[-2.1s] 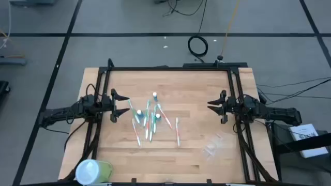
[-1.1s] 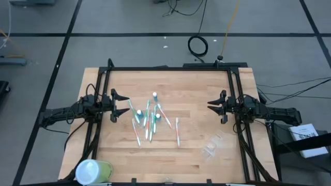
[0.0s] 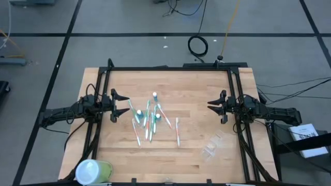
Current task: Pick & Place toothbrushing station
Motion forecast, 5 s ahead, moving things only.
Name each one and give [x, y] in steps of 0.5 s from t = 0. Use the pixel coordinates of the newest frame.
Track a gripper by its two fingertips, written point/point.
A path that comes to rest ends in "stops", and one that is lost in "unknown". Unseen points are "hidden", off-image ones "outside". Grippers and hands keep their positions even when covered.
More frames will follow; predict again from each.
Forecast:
green and white toothbrush: [134, 112] [134, 112] [134, 112] [134, 112] [134, 112] [134, 112] [134, 112] [134, 112] [131, 112] [129, 107] [136, 94]
orange and white toothbrush: [137, 133] [137, 133] [137, 133] [137, 133] [137, 133] [137, 133] [137, 133] [137, 133] [133, 135] [129, 136] [129, 136]
robot's left gripper: [130, 99]/[130, 109] [130, 99]/[130, 109] [130, 99]/[130, 109] [130, 99]/[130, 109] [129, 97]/[129, 107] [128, 95]/[130, 100] [123, 102]/[131, 103] [127, 102]/[135, 102] [128, 101]/[131, 101] [134, 93]/[136, 93] [139, 80]/[140, 82]

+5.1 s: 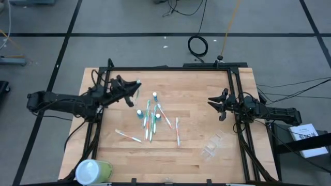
green and white toothbrush: [138, 91] [158, 98] [179, 105] [185, 109] [186, 110] [186, 111] [187, 112] [192, 116] [208, 124] [218, 129] [217, 132]
robot's left gripper: [141, 82]/[142, 84] [161, 92]/[162, 94] [187, 101]/[187, 103] [195, 104]/[195, 106] [196, 105]/[195, 108] [196, 106]/[195, 109] [196, 106]/[196, 109] [189, 103]/[188, 115] [176, 98]/[177, 110] [174, 97]/[176, 107] [174, 96]/[176, 107]
robot's right gripper: [207, 102]/[208, 99] [207, 102]/[207, 99] [200, 107]/[200, 100] [192, 113]/[192, 105] [190, 112]/[190, 105] [190, 109]/[190, 107] [190, 110]/[190, 109] [196, 111]/[196, 110] [214, 120]/[214, 120] [219, 121]/[219, 121] [214, 126]/[214, 125]

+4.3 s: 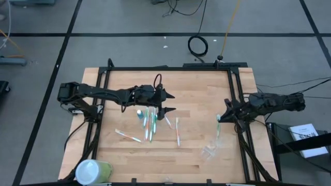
green and white toothbrush: [218, 128] [217, 130] [216, 133] stops
robot's left gripper: [175, 98]/[176, 108] [174, 96]/[176, 107] [174, 96]/[176, 107] [174, 96]/[176, 107] [172, 96]/[172, 109] [155, 93]/[157, 105] [148, 92]/[150, 103] [147, 94]/[149, 104] [146, 95]/[149, 104] [141, 95]/[147, 101] [143, 98]/[150, 103]
robot's right gripper: [219, 121]/[219, 121] [215, 124]/[215, 123] [215, 130]/[215, 128] [217, 132]/[214, 128] [224, 128]/[219, 123] [222, 111]/[220, 104] [216, 103]/[216, 97] [215, 104]/[216, 98] [213, 103]/[213, 98] stops

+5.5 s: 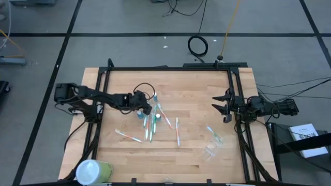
small blue bottle with white cap: [140, 114] [142, 114] [138, 122] stops
robot's left gripper: [142, 101]/[150, 106] [143, 103]/[150, 108] [141, 102]/[148, 108] [141, 100]/[147, 107] [145, 92]/[149, 101] [151, 86]/[154, 95] [154, 89]/[157, 98] [157, 93]/[160, 101] [154, 92]/[157, 98] stops

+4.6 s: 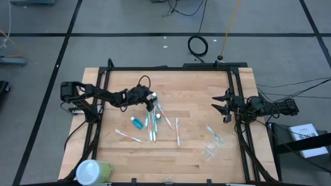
small blue bottle with white cap: [155, 97] [155, 97] [155, 97] [154, 97] [154, 98] [153, 98] [153, 98] [155, 97] [157, 96] [169, 103] [173, 110]
robot's left gripper: [153, 93]/[157, 99] [153, 91]/[159, 98] [154, 92]/[160, 98] [156, 94]/[159, 97] [158, 92]/[160, 94] [156, 93]/[159, 97] [154, 94]/[156, 98] [155, 96]/[156, 98] [159, 94]/[160, 96] [174, 101]/[175, 104] [179, 109]/[179, 112]
robot's right gripper: [212, 104]/[213, 98] [212, 104]/[213, 98] [212, 104]/[213, 98] [212, 104]/[213, 98] [212, 104]/[212, 98] [211, 104]/[212, 98] [211, 104]/[212, 98] [211, 104]/[212, 98] [211, 104]/[211, 98] [201, 105]/[202, 99] [183, 111]/[184, 105]

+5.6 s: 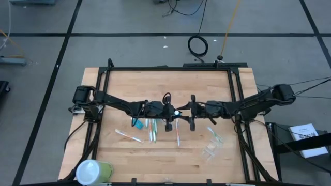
small blue bottle with white cap: [176, 114] [176, 114] [178, 112] [195, 121] [212, 148] [214, 145] stops
robot's left gripper: [182, 113]/[182, 116] [182, 113]/[182, 116] [182, 111]/[183, 118] [180, 109]/[181, 121] [179, 107]/[181, 118] [179, 107]/[181, 118] [179, 107]/[181, 118] [179, 107]/[181, 118] [177, 105]/[179, 117] [161, 99]/[164, 111] [152, 99]/[157, 109]
robot's right gripper: [176, 115]/[176, 109] [175, 114]/[175, 111] [177, 111]/[177, 107] [196, 123]/[195, 120] [213, 149]/[211, 146] [214, 146]/[213, 142] [215, 147]/[213, 142] [216, 147]/[213, 141] [220, 146]/[217, 139] [218, 129]/[218, 122] [215, 120]/[216, 112]

